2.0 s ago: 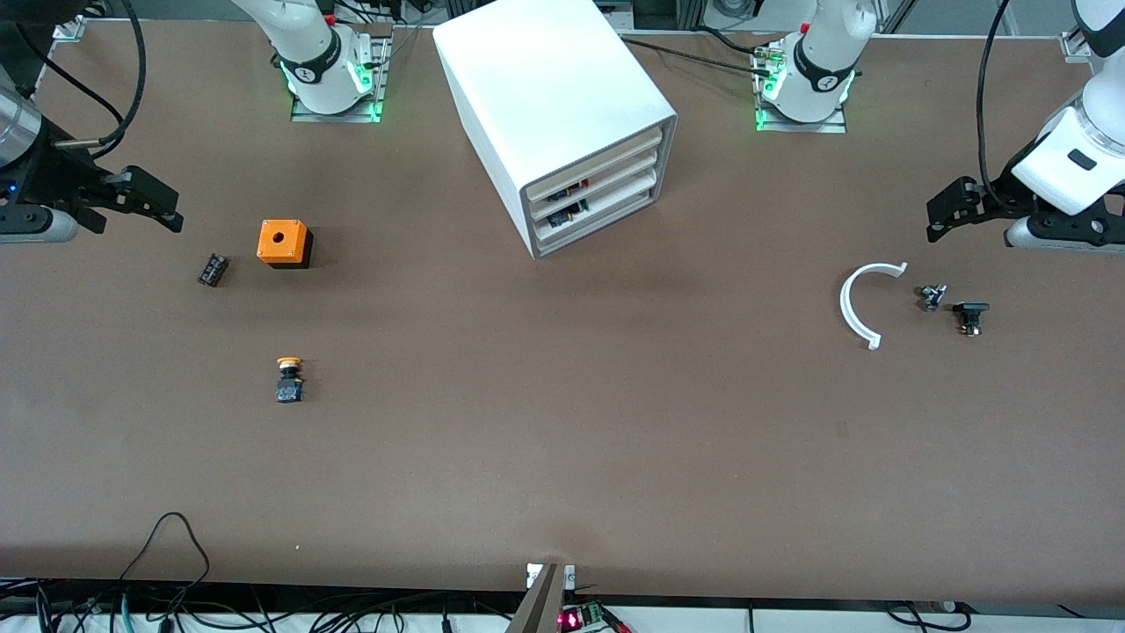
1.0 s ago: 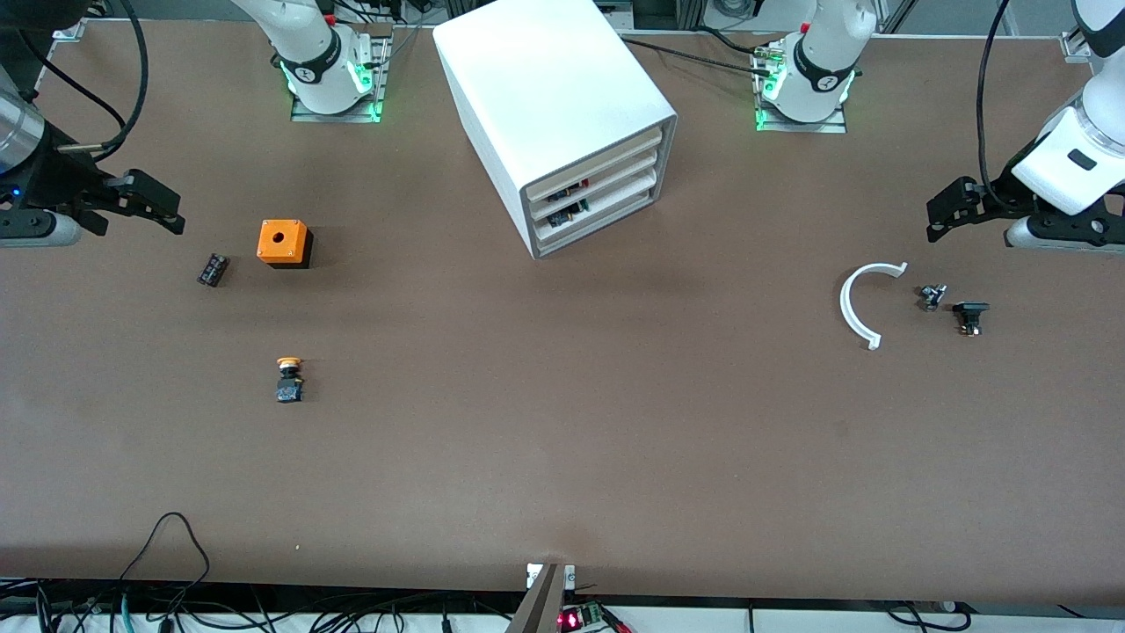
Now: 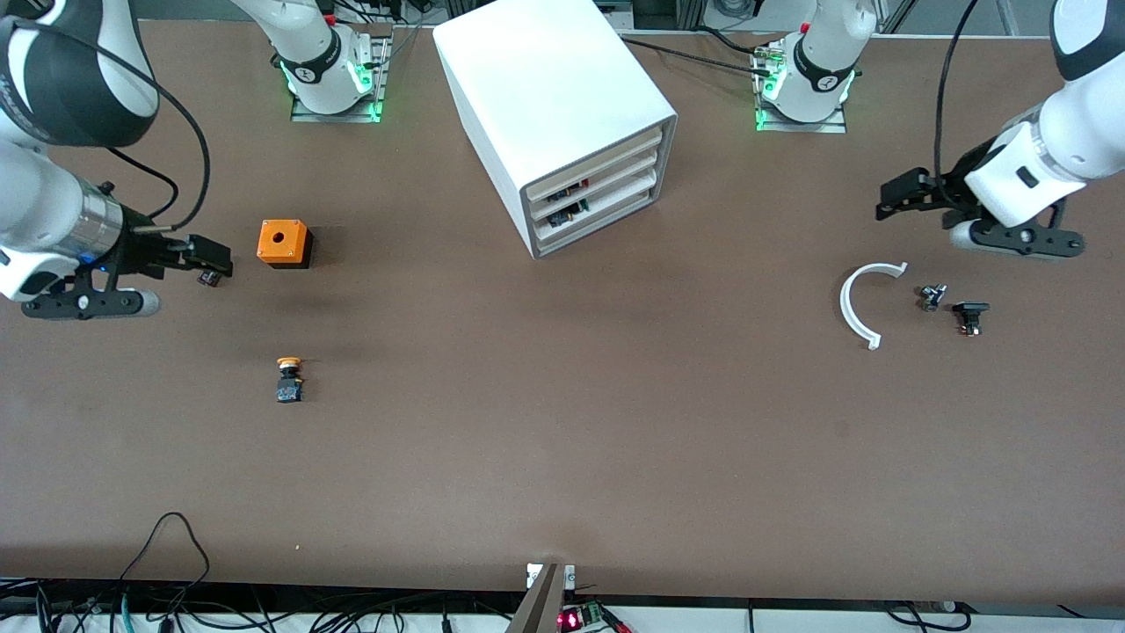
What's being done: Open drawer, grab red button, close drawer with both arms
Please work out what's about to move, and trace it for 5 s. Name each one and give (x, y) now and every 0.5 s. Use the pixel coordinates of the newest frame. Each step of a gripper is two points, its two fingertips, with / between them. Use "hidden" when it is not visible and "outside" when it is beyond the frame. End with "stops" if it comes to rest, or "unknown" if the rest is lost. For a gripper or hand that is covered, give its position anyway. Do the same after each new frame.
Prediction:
white drawer: (571, 135) (571, 135) (571, 135) (571, 135) (571, 135) (571, 135) (571, 135) (573, 139) (579, 149) (610, 204) (624, 227)
red push button: (568, 188) (568, 188) (568, 188) (568, 188) (568, 188) (568, 188) (568, 188) (569, 191) (572, 199) (608, 253) (619, 278)
robot's left gripper: (879, 213)/(940, 222) (786, 205)/(828, 219) (703, 225)/(732, 246) (673, 217)/(687, 244) (642, 195)/(650, 222) (618, 180)/(622, 200) (612, 172)/(614, 182) (611, 174)/(611, 178) (617, 189)/(618, 193) (656, 249)/(657, 253) (670, 270)/(671, 276)
robot's right gripper: (164, 272)/(226, 270) (189, 303)/(252, 298) (222, 296)/(284, 299) (270, 285)/(331, 295) (322, 285)/(381, 304) (359, 283)/(413, 311) (406, 274)/(450, 311) (455, 265)/(491, 309) (516, 254)/(546, 301) (566, 235)/(594, 280) (597, 237)/(621, 281)

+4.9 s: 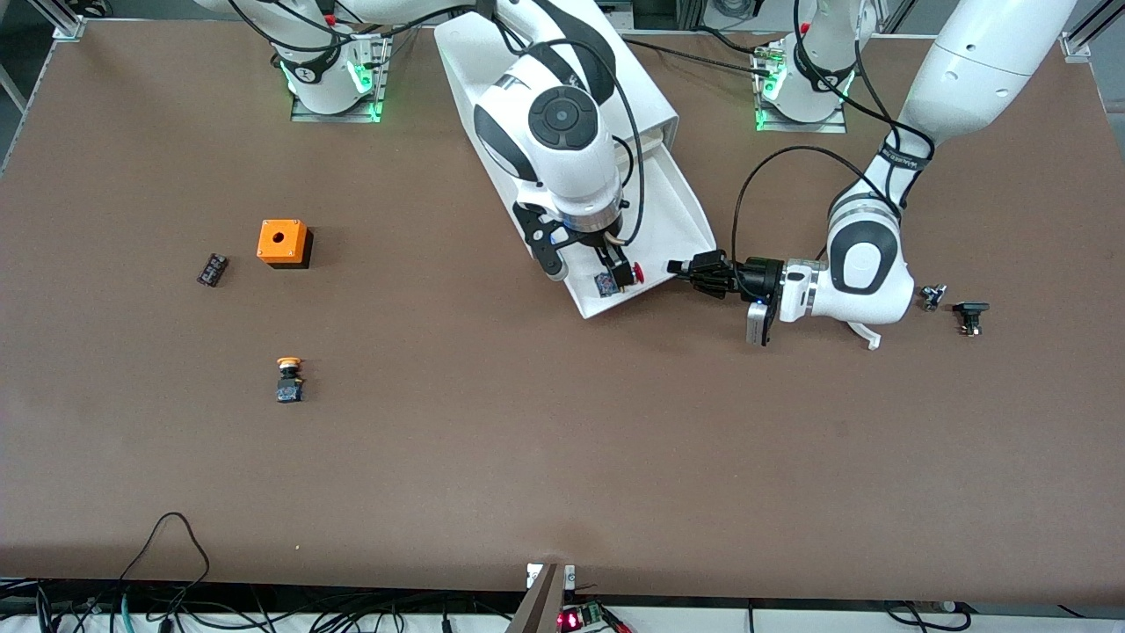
white drawer: (624, 227) (624, 227) (624, 227) (624, 227) (624, 227) (624, 227) (624, 227) (624, 227) (611, 207) (596, 179) (578, 148)
red push button: (619, 278) (619, 277) (619, 276) (619, 276) (620, 274) (596, 280) (490, 320) (384, 361) (351, 376) stops
robot's left gripper: (667, 267)/(668, 271) (695, 281)/(701, 298) (752, 286)/(771, 305) (810, 278)/(852, 293) (834, 288)/(890, 302) (819, 312)/(877, 317) (707, 331)/(758, 318) (654, 323)/(697, 303) (623, 289)/(667, 271) (605, 248)/(651, 233) (591, 224)/(637, 210)
robot's right gripper: (593, 234)/(618, 278) (599, 249)/(622, 291) (602, 257)/(622, 295) (607, 271)/(617, 289) (609, 272)/(620, 290) (576, 280)/(594, 295) (479, 327)/(502, 335) (370, 370)/(394, 372) (332, 389)/(354, 388) stops

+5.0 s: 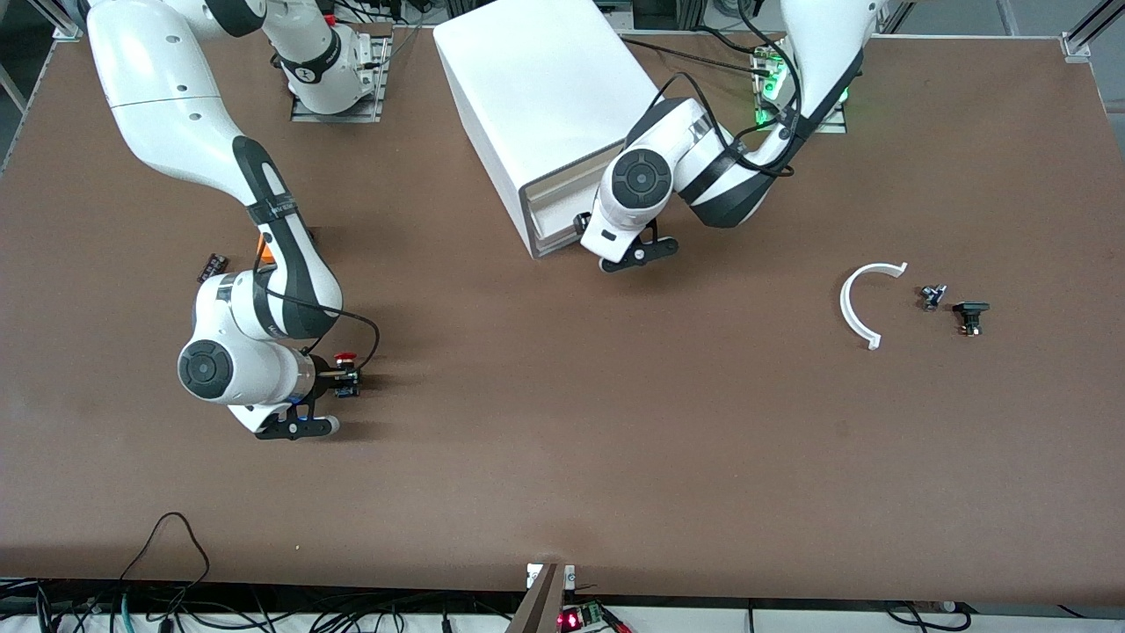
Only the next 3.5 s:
robot's left gripper: (591, 224)/(637, 210) (583, 211)/(629, 198) (582, 209)/(627, 196) (609, 243)/(657, 228) (729, 284)/(789, 281) (882, 288)/(952, 296) (927, 240)/(999, 246) (918, 240)/(991, 248)
robot's right gripper: (335, 381)/(354, 380) (322, 386)/(357, 384) (257, 387)/(306, 388) (217, 340)/(271, 342) (165, 272)/(226, 275) (115, 220)/(183, 224) (89, 208)/(163, 213) (77, 212)/(153, 217)

